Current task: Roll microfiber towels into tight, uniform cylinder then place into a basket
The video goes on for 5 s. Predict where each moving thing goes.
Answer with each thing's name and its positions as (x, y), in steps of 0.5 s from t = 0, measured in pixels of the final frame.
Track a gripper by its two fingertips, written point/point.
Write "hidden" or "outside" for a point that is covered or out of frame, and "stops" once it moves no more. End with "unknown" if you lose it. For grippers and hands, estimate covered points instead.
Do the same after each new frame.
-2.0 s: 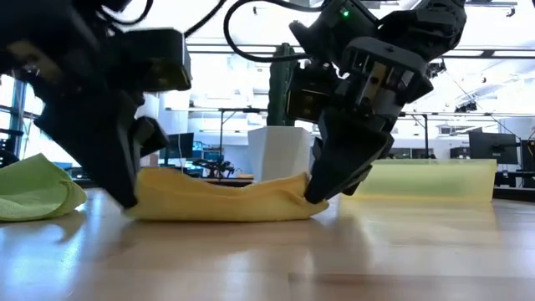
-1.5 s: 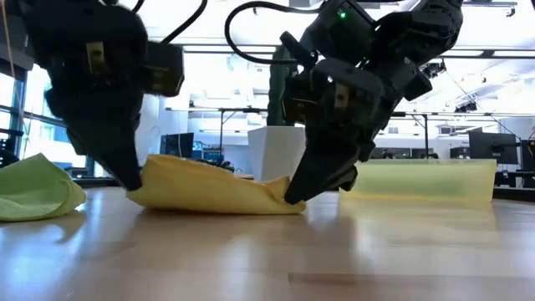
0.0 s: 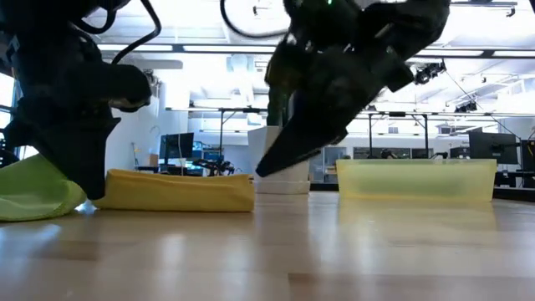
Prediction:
robot's right gripper: (261, 168)/(258, 172) (251, 163)/(245, 158) (258, 203)/(246, 189) (236, 177)/(228, 167) (227, 197)/(223, 187) (230, 200)/(230, 200) (234, 182)/(234, 182) (244, 192)/(244, 193) (240, 150)/(237, 154) (237, 201)/(235, 198) (238, 214)/(236, 210)

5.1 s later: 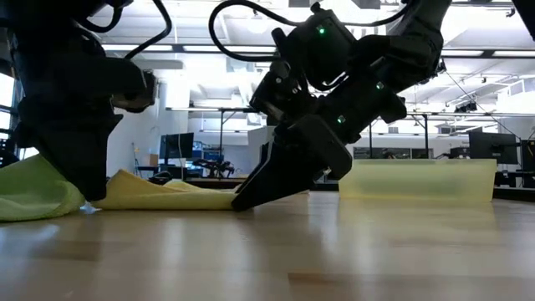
yellow microfiber towel: (173, 196) (173, 196) (173, 197) (173, 197) (175, 197) (177, 197) (179, 197) (181, 197) (182, 197) (184, 197) (188, 197)
robot's left gripper: (96, 190)/(100, 189) (112, 144)/(109, 141) (148, 159)/(136, 161) (118, 195)/(107, 199) (120, 199)/(109, 204) (127, 198)/(118, 202) (127, 198)/(118, 202) (128, 197)/(120, 200) (154, 155)/(145, 155) (147, 190)/(136, 197) (112, 205)/(108, 206)
robot's right gripper: (238, 215)/(237, 210) (239, 216)/(238, 213) (236, 213)/(236, 210) (234, 212)/(236, 209) (248, 177)/(248, 178) (250, 176)/(247, 175) (252, 207)/(248, 200) (249, 209)/(249, 206) (259, 217)/(259, 217) (261, 220)/(261, 220) (272, 226)/(272, 226)

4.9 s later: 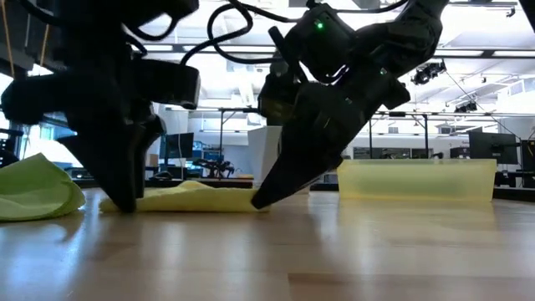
yellow microfiber towel: (185, 198) (201, 195) (208, 200) (210, 197) (210, 197) (208, 198) (207, 199) (208, 193) (208, 194) (218, 197) (227, 202)
robot's left gripper: (121, 205)/(112, 209) (119, 173)/(118, 173) (151, 198)/(151, 198) (149, 203)/(149, 203) (148, 204)/(148, 204) (148, 204)/(148, 204) (154, 203)/(154, 203) (172, 170)/(173, 168) (160, 133)/(147, 129) (166, 155)/(149, 159) (159, 204)/(148, 209)
robot's right gripper: (268, 226)/(268, 226) (296, 198)/(296, 199) (281, 214)/(282, 215) (299, 155)/(292, 168) (266, 183)/(256, 176) (266, 193)/(260, 182) (280, 210)/(271, 200) (286, 232)/(284, 230) (302, 241)/(302, 241) (309, 231)/(309, 231) (312, 229)/(312, 231)

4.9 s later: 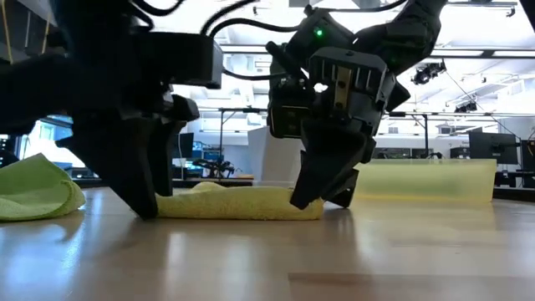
yellow microfiber towel: (227, 202) (227, 201) (230, 198) (238, 196) (230, 196) (228, 197) (227, 196) (225, 192) (232, 194) (238, 195) (239, 199)
robot's left gripper: (166, 199)/(153, 206) (145, 208)/(143, 208) (156, 199)/(156, 199) (180, 189)/(180, 189) (169, 194)/(169, 194) (171, 194)/(171, 194) (172, 185)/(172, 185) (179, 154)/(178, 145) (166, 127)/(162, 122) (186, 114)/(179, 110) (192, 194)/(181, 201)
robot's right gripper: (313, 231)/(313, 232) (321, 182)/(314, 190) (320, 145)/(305, 139) (311, 203)/(297, 188) (299, 193)/(289, 180) (300, 206)/(282, 186) (298, 224)/(290, 216) (302, 230)/(301, 230) (320, 239)/(319, 239) (323, 221)/(324, 223) (321, 218)/(321, 220)

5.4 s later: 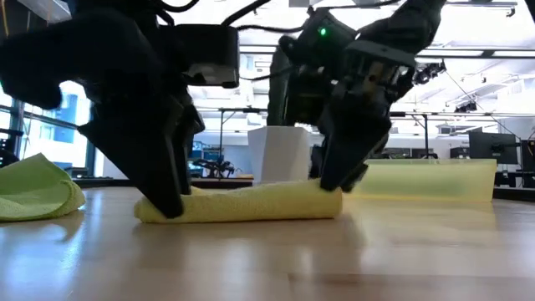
yellow microfiber towel: (240, 202) (243, 201) (237, 200) (236, 200) (232, 200) (228, 200) (241, 197) (252, 195) (254, 195) stops
robot's left gripper: (170, 213)/(159, 217) (161, 221)/(159, 221) (181, 209)/(181, 205) (178, 207)/(179, 204) (178, 205)/(178, 201) (188, 170)/(188, 160) (140, 134)/(127, 116) (186, 99)/(177, 85) (195, 177)/(191, 177) (187, 203)/(185, 202) (184, 207)/(183, 205)
robot's right gripper: (324, 190)/(320, 203) (328, 138)/(315, 136) (342, 137)/(327, 134) (322, 135)/(297, 129) (304, 216)/(285, 199) (299, 229)/(293, 225) (321, 230)/(321, 230) (308, 203)/(308, 205) (305, 202)/(305, 204) (313, 150)/(301, 170) (321, 147)/(303, 142)

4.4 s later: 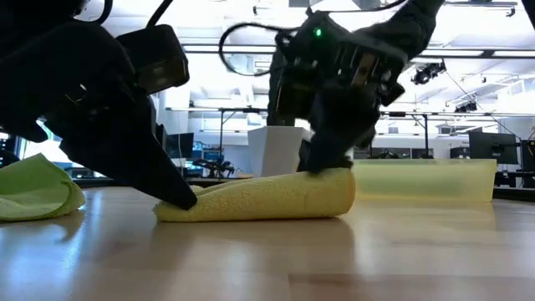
yellow microfiber towel: (256, 197) (254, 199) (252, 201) (250, 202) (249, 195) (256, 192) (268, 195) (267, 195) (267, 191) (266, 194) (262, 196)
robot's left gripper: (188, 202)/(186, 202) (185, 206)/(184, 204) (183, 208)/(183, 205) (185, 208)/(186, 204) (201, 119)/(201, 99) (211, 113)/(206, 102) (220, 153)/(219, 150) (193, 203)/(193, 200) (192, 211)/(193, 208) (194, 212)/(196, 209) (196, 212)/(198, 209)
robot's right gripper: (308, 173)/(301, 191) (320, 126)/(300, 125) (321, 187)/(309, 173) (315, 222)/(302, 207) (317, 228)/(316, 227) (332, 209)/(332, 210) (327, 205)/(327, 207) (323, 200)/(322, 209) (312, 119)/(307, 129) (340, 172)/(324, 166) (330, 190)/(310, 171)

